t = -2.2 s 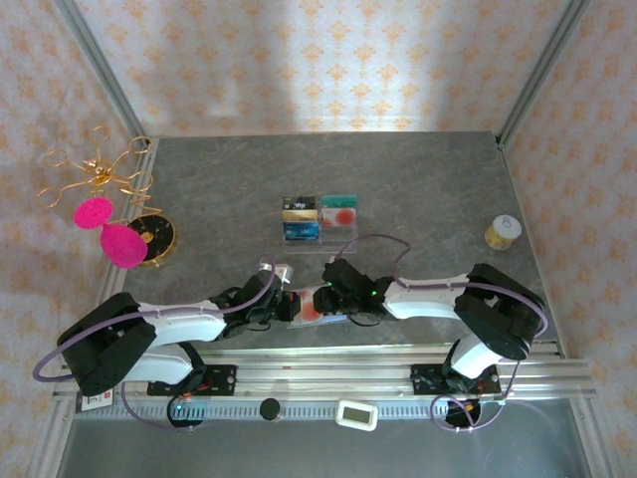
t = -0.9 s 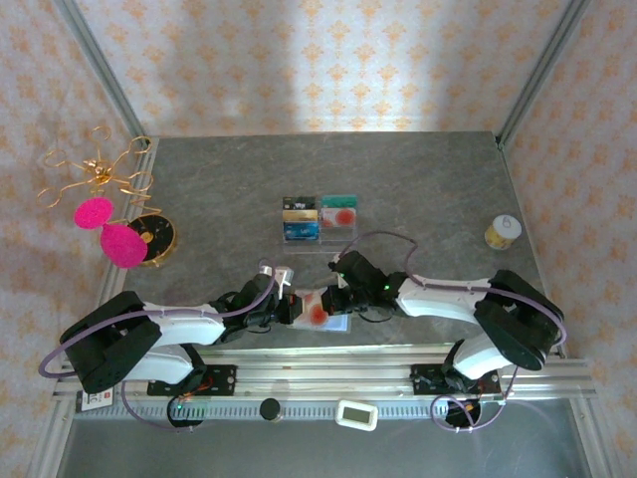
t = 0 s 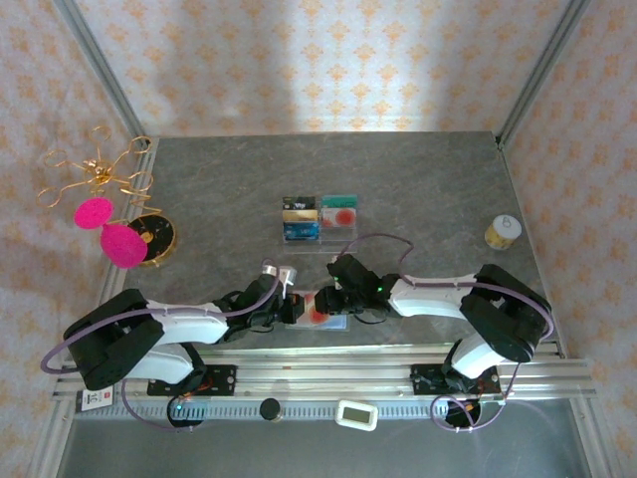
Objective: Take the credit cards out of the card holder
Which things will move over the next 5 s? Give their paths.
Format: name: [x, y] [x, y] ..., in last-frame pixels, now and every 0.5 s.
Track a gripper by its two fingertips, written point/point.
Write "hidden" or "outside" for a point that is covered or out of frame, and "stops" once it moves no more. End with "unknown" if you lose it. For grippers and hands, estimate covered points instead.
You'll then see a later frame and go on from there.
robot's right gripper: [319, 303]/[327, 303] [322, 292]/[332, 294] [308, 299]/[319, 299] [307, 292]/[318, 293] [306, 285]/[317, 287] [299, 277]/[310, 277] [298, 269]/[307, 270] [316, 287]/[323, 286] [318, 299]/[324, 298] [325, 303]/[325, 303] [332, 305]/[332, 305]

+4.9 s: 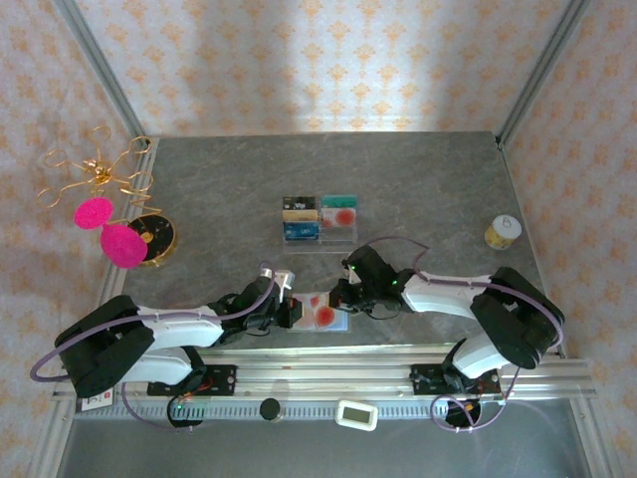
white card with red circles: [321, 310] [326, 325] [318, 298] [312, 223] [320, 209] [331, 215] [336, 218] [334, 246] [332, 276] stops
robot's left gripper: [302, 307]/[302, 307] [302, 308]/[302, 308] [299, 306]/[302, 307] [283, 278]/[311, 281] [263, 255]/[297, 258] [251, 243]/[287, 246] [253, 242]/[289, 246] [252, 242]/[289, 245] [254, 240]/[290, 243] [261, 245]/[294, 247] [293, 265]/[309, 267]
robot's right gripper: [330, 303]/[330, 303] [330, 316]/[330, 316] [323, 308]/[323, 308] [317, 212]/[317, 212] [324, 198]/[324, 198] [327, 211]/[327, 211] [339, 211]/[339, 211] [339, 212]/[339, 210] [330, 209]/[332, 198] [316, 192]/[325, 183] [342, 239]/[356, 241]

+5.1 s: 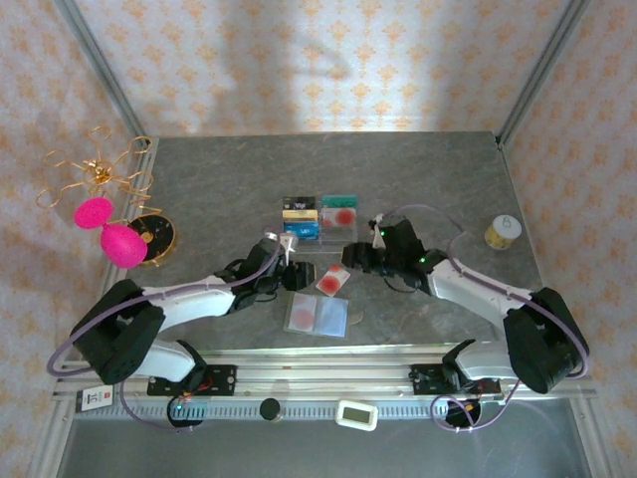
white card with red circles: [332, 280] [333, 280] [333, 280] [332, 280] [331, 280] [335, 281] [335, 275] [334, 267] [329, 267] [320, 271] [312, 270]
robot's left gripper: [297, 268]/[312, 269] [314, 275]/[319, 276] [322, 273]/[324, 273] [323, 276]/[329, 277] [319, 280]/[319, 280] [324, 283]/[324, 283] [327, 284]/[327, 284] [320, 274]/[332, 275] [304, 268]/[318, 267] [300, 272]/[313, 273] [303, 266]/[308, 267]
robot's right gripper: [344, 256]/[358, 259] [339, 282]/[351, 285] [341, 290]/[353, 293] [338, 287]/[347, 289] [337, 287]/[346, 289] [338, 288]/[345, 290] [343, 289]/[343, 289] [339, 279]/[339, 279] [341, 271]/[341, 271] [330, 277]/[330, 277] [319, 280]/[319, 280]

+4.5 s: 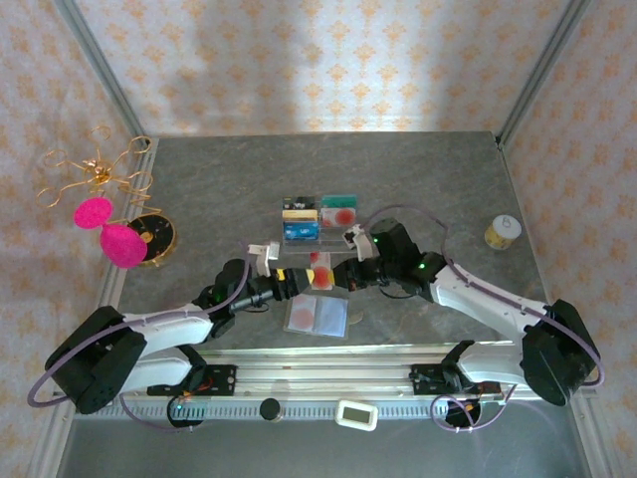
white card with red circles: [320, 271] [312, 270] [304, 269] [308, 250] [323, 203] [327, 197] [337, 207] [337, 209] [337, 212] stops
robot's left gripper: [300, 273]/[313, 273] [303, 266]/[308, 267] [299, 265]/[299, 265] [295, 261]/[301, 266] [276, 245]/[292, 248] [256, 232]/[284, 231] [252, 231]/[282, 226] [256, 226]/[284, 222] stops
robot's right gripper: [331, 277]/[331, 277] [319, 280]/[319, 280] [310, 271]/[318, 268] [312, 245]/[312, 245] [332, 200]/[332, 200] [328, 195]/[328, 195] [339, 202]/[339, 202] [341, 204]/[341, 204] [338, 198]/[338, 198] [342, 209]/[342, 209] [342, 212]/[342, 212]

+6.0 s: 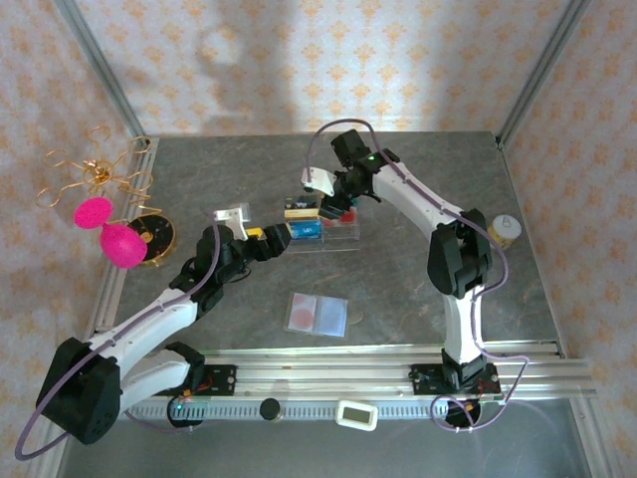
robot's left gripper: [261, 229]/[287, 225] [258, 245]/[279, 238] [256, 265]/[273, 258] [258, 269]/[272, 264] [279, 293]/[280, 292] [288, 308]/[290, 308] [323, 306]/[325, 307] [308, 292]/[312, 292] [288, 308]/[288, 308] stops
robot's right gripper: [321, 212]/[323, 199] [296, 251]/[307, 243] [292, 316]/[304, 306] [299, 310]/[300, 310] [303, 304]/[303, 304] [302, 305]/[311, 299] [330, 288]/[340, 284] [325, 291]/[335, 288] [295, 312]/[303, 309] [303, 307]/[308, 307] [306, 313]/[307, 313]

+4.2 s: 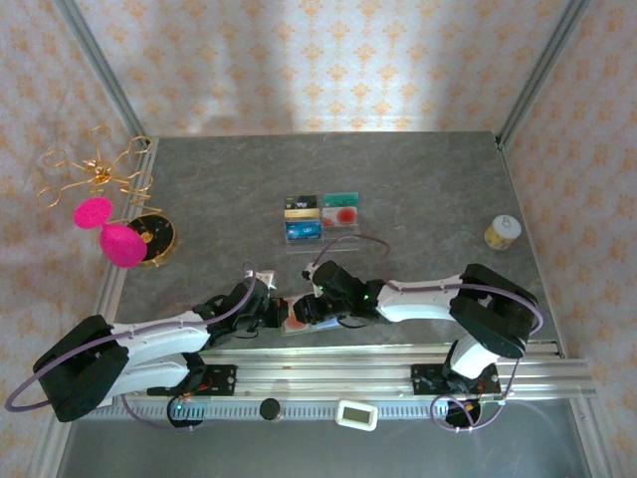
white card with red circles: [295, 314] [295, 314] [298, 314] [303, 313] [306, 313] [309, 312] [313, 312] [313, 312] [320, 307] [328, 293] [329, 233]
robot's left gripper: [288, 307]/[288, 307] [288, 308]/[288, 308] [288, 308]/[288, 308] [290, 304]/[290, 304] [295, 310]/[295, 310] [295, 310]/[295, 310] [294, 308]/[294, 308] [302, 306]/[302, 306] [303, 307]/[303, 307] [304, 307]/[304, 307] [298, 284]/[319, 289]
robot's right gripper: [296, 311]/[303, 309] [305, 311]/[310, 311] [307, 312]/[307, 312] [317, 311]/[317, 311] [316, 310]/[319, 310] [317, 310]/[317, 310] [326, 312]/[326, 312] [322, 310]/[328, 311] [318, 310]/[324, 310] [337, 298]/[337, 298] [333, 238]/[333, 238]

